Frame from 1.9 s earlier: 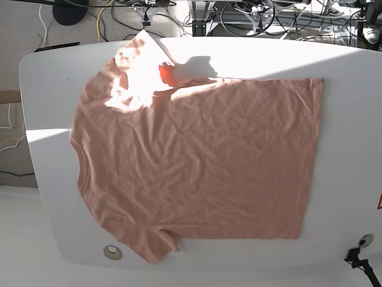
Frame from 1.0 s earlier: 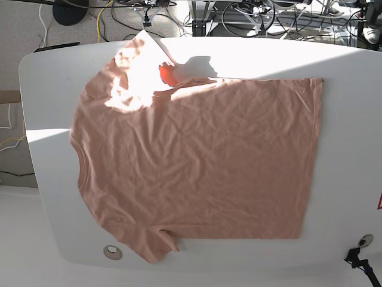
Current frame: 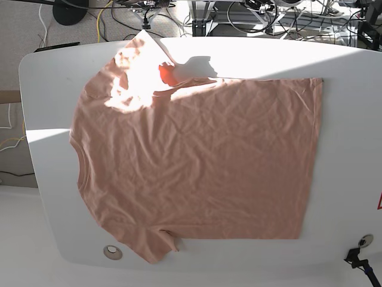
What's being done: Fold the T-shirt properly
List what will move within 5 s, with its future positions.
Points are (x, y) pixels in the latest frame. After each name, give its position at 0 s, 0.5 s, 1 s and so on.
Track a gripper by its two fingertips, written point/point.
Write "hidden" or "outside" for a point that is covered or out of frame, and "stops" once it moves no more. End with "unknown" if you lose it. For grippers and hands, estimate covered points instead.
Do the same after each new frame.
robot's left gripper: (264, 15)/(262, 15) (264, 13)/(262, 13) (279, 5)/(265, 4) outside outside (315, 32)/(295, 29) (335, 75)/(316, 77) (342, 89)/(325, 91) (342, 85)/(326, 87) stops
robot's right gripper: (152, 8)/(151, 8) (152, 8)/(151, 8) outside outside outside (140, 30)/(120, 32) (129, 63)/(112, 59) (124, 64)/(115, 57) (126, 53)/(118, 45) (138, 51)/(130, 44) (144, 58)/(135, 51)

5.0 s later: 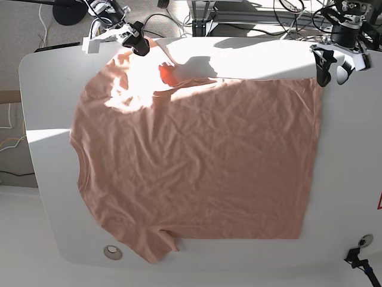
salmon pink T-shirt: (190, 155) (190, 155) (190, 155) (190, 155) (190, 155) (190, 155) (193, 152) (199, 146) (196, 150) (198, 160) (199, 167)
robot's left gripper: (342, 85)/(326, 87) (342, 86)/(326, 87) (342, 87)/(325, 88) (358, 97)/(340, 102) (339, 89)/(322, 94) (319, 91)/(302, 94) (312, 94)/(312, 94) (316, 78)/(316, 78) (312, 92)/(311, 92) (322, 138)/(321, 138) (316, 157)/(315, 157)
robot's right gripper: (144, 58)/(135, 51) (143, 58)/(135, 51) (143, 67)/(135, 60) (139, 62)/(139, 61) (139, 62)/(139, 62) (139, 62)/(139, 62) (139, 62)/(139, 62) (141, 46)/(140, 46) (132, 76)/(131, 76) (129, 126)/(129, 126) (122, 155)/(122, 155)

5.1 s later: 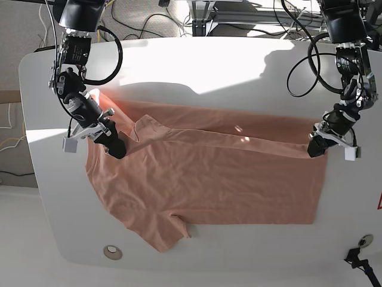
salmon pink T-shirt: (199, 167) (199, 169) (198, 169) (198, 169) (198, 169) (198, 169) (198, 169) (199, 169) (202, 144) (200, 115) (199, 107)
robot's left gripper: (315, 159)/(315, 159) (331, 173)/(320, 177) (341, 168)/(323, 167) (336, 145)/(315, 140) (346, 144)/(325, 140) (348, 144)/(329, 143) (341, 143)/(323, 143) (330, 138)/(324, 138) (322, 99)/(321, 99) (323, 65)/(322, 64) (335, 66)/(323, 61)
robot's right gripper: (121, 159)/(120, 159) (123, 170)/(116, 161) (109, 149)/(92, 148) (95, 112)/(74, 116) (104, 109)/(85, 112) (95, 110)/(94, 110) (95, 110)/(94, 110) (96, 110)/(94, 110) (98, 82)/(96, 82) (90, 60)/(89, 60) (86, 59)/(85, 59)

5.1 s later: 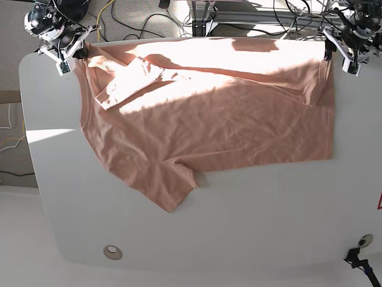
salmon pink T-shirt: (199, 107) (195, 105) (195, 105) (195, 105) (195, 105) (195, 104) (196, 104) (196, 103) (195, 103) (194, 103) (196, 96)
robot's left gripper: (343, 69)/(328, 64) (361, 125)/(345, 121) (342, 167)/(326, 166) (335, 153)/(320, 153) (330, 157)/(319, 157) (324, 151)/(314, 150) (324, 152)/(314, 150) (325, 151)/(314, 150) (319, 151)/(318, 151) (317, 160)/(316, 160) (328, 153)/(327, 153)
robot's right gripper: (84, 61)/(83, 61) (78, 97)/(58, 103) (105, 166)/(86, 170) (111, 175)/(93, 178) (116, 191)/(99, 191) (128, 196)/(112, 194) (142, 189)/(126, 187) (139, 184)/(138, 184) (138, 182)/(137, 182) (136, 183)/(135, 183) (116, 155)/(115, 156)

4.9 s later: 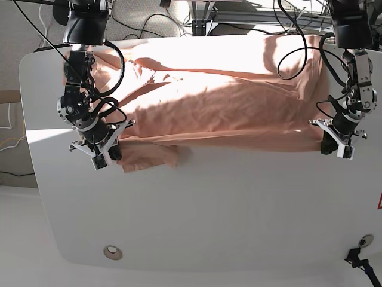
salmon pink T-shirt: (197, 97) (195, 88) (190, 83) (190, 78) (199, 79) (200, 86) (201, 94) (201, 100) (200, 103) stops
robot's left gripper: (327, 156)/(327, 156) (326, 135)/(326, 135) (327, 114)/(327, 114) (331, 103)/(330, 103) (353, 132)/(336, 125) (314, 102)/(306, 97) (307, 74)/(307, 74) (300, 111)/(300, 111) (336, 137)/(319, 129) (348, 151)/(330, 148) (332, 144)/(317, 141)
robot's right gripper: (119, 158)/(119, 159) (118, 132)/(117, 133) (119, 116)/(118, 116) (120, 106)/(114, 108) (116, 116)/(90, 125) (143, 109)/(124, 118) (136, 96)/(135, 96) (125, 114)/(124, 114) stops

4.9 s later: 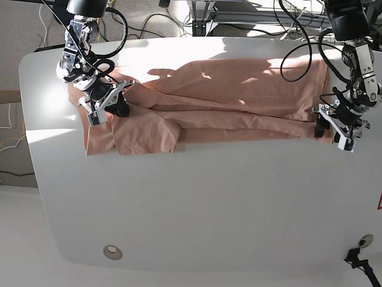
robot's left gripper: (334, 144)/(318, 140) (325, 142)/(325, 142) (333, 124)/(333, 124) (339, 109)/(336, 108) (347, 114)/(334, 109) (316, 134)/(302, 127) (305, 115)/(293, 107) (297, 132)/(286, 123) (309, 146)/(297, 137) (349, 130)/(330, 125) (332, 110)/(315, 108)
robot's right gripper: (124, 116)/(123, 116) (124, 117)/(123, 117) (124, 117)/(123, 117) (124, 117)/(124, 117) (123, 121)/(123, 121) (127, 123)/(126, 123) (122, 130)/(122, 130) (131, 137)/(131, 137) (127, 130)/(127, 130) stops

